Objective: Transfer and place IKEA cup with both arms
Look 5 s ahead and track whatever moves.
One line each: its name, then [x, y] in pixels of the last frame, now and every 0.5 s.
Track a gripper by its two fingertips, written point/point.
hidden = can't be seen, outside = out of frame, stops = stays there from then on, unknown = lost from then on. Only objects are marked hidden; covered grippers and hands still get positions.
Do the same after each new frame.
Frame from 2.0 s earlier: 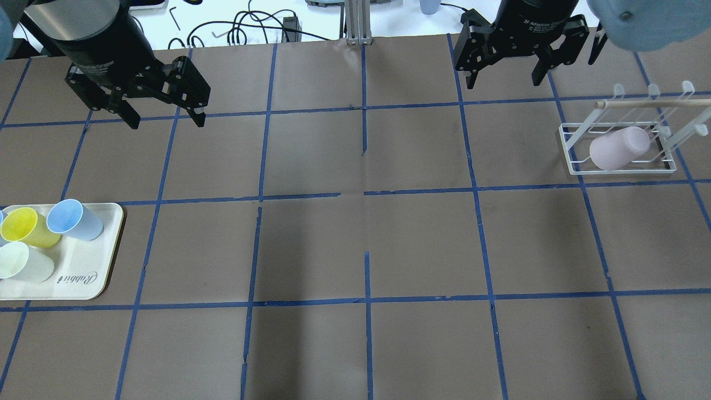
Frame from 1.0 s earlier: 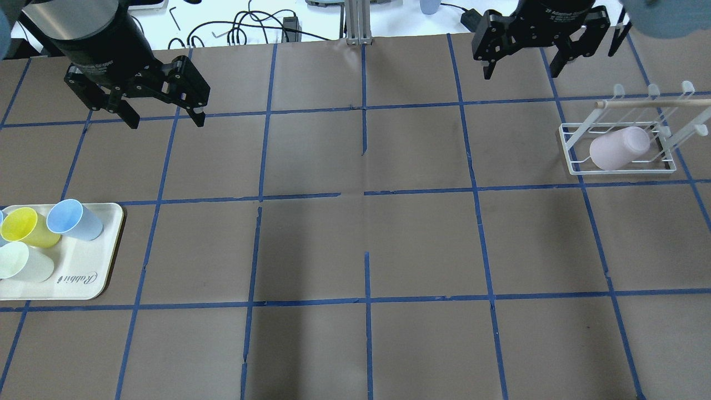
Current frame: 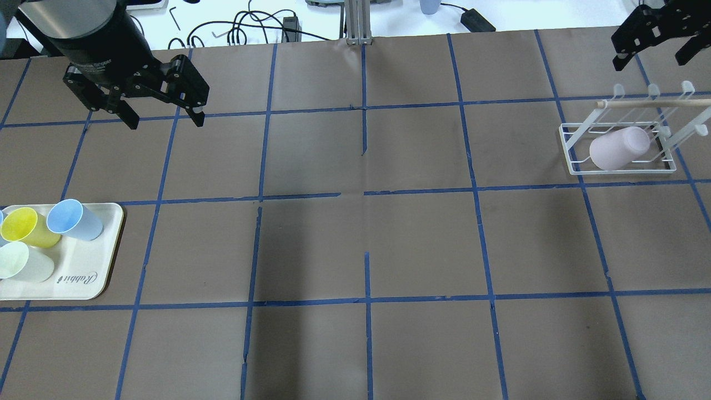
pale pink cup: [619, 148] [619, 148] [619, 148] [619, 148] [619, 148] [618, 149] [623, 142] [635, 127] [628, 115] [553, 110] [457, 84]
robot's left gripper: [140, 124]/[200, 122] [139, 123]/[199, 121] [139, 123]/[199, 120] [139, 123]/[199, 120] [140, 125]/[199, 122] [140, 125]/[199, 122] [140, 124]/[199, 121] [139, 122]/[199, 119] [143, 122]/[201, 116] [143, 127]/[189, 103] [187, 125]/[210, 82]
robot's right gripper: [618, 66]/[676, 61] [631, 107]/[680, 102] [618, 144]/[662, 138] [611, 149]/[653, 143] [606, 149]/[647, 143] [605, 148]/[638, 144] [613, 140]/[642, 136] [641, 118]/[675, 113] [623, 108]/[656, 107] [536, 96]/[559, 110] [449, 63]/[466, 92]

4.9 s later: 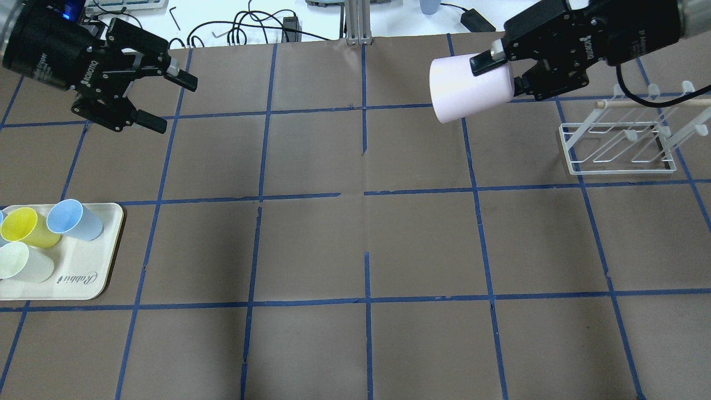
pale pink cup: [470, 87] [410, 76] [350, 65] [348, 64] [348, 64] [348, 65] [349, 70] [351, 81] [355, 92] [327, 124] [268, 167]
robot's left gripper: [170, 126]/[198, 87] [247, 120]/[250, 68] [290, 110]/[281, 52] [327, 113]/[318, 55] [341, 124]/[334, 67] [346, 122]/[342, 78] [351, 113]/[348, 86] [351, 101]/[351, 97] [350, 103]/[350, 101] [315, 141]/[315, 140] [252, 181]/[253, 180]
robot's right gripper: [471, 69]/[488, 95] [376, 53]/[391, 91] [357, 42]/[366, 86] [356, 43]/[365, 87] [356, 42]/[365, 87] [356, 44]/[365, 88] [356, 47]/[366, 92] [360, 40]/[371, 96] [362, 33]/[375, 95] [378, 19]/[396, 82] [427, 75]/[463, 110]

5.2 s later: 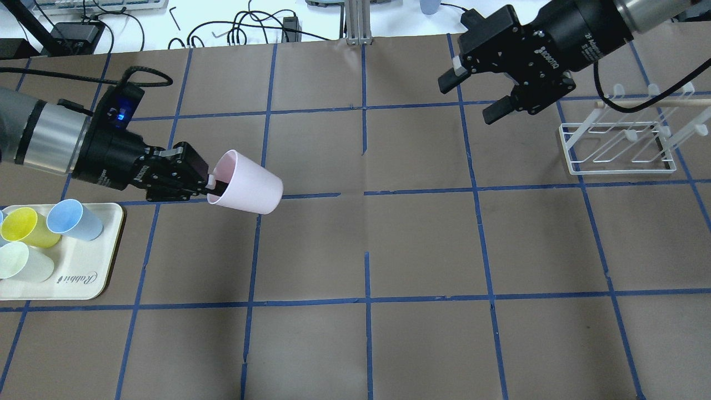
pale pink cup: [246, 183] [145, 224] [96, 239] [69, 253] [64, 262] [66, 264] [71, 265] stops
robot's left gripper: [212, 199]/[213, 199] [105, 232]/[106, 232] [59, 245]/[60, 245] [54, 248]/[55, 248] [50, 258]/[51, 258] [53, 258]/[54, 258] [56, 258]/[65, 260] [48, 253]/[64, 257] [21, 237]/[49, 244] [25, 195]/[63, 200] [85, 149]/[135, 149]
robot's right gripper: [455, 97]/[498, 122] [527, 116]/[586, 127] [508, 108]/[569, 114] [482, 97]/[539, 102] [473, 97]/[530, 103] stops

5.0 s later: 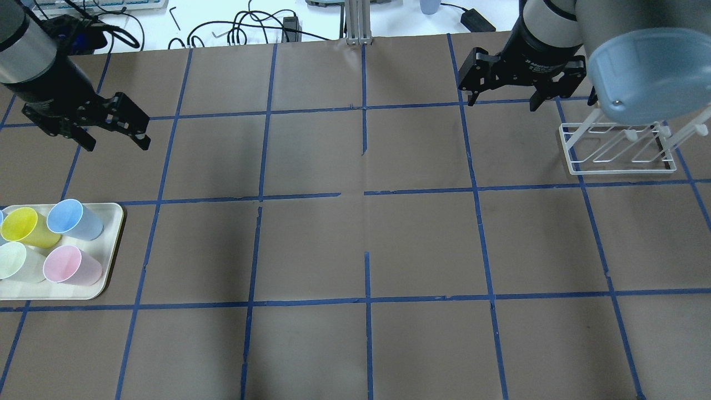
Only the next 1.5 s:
robot's left gripper: [91, 148]/[141, 147] [130, 137]/[188, 139] [125, 135]/[183, 133] [109, 145]/[167, 139]

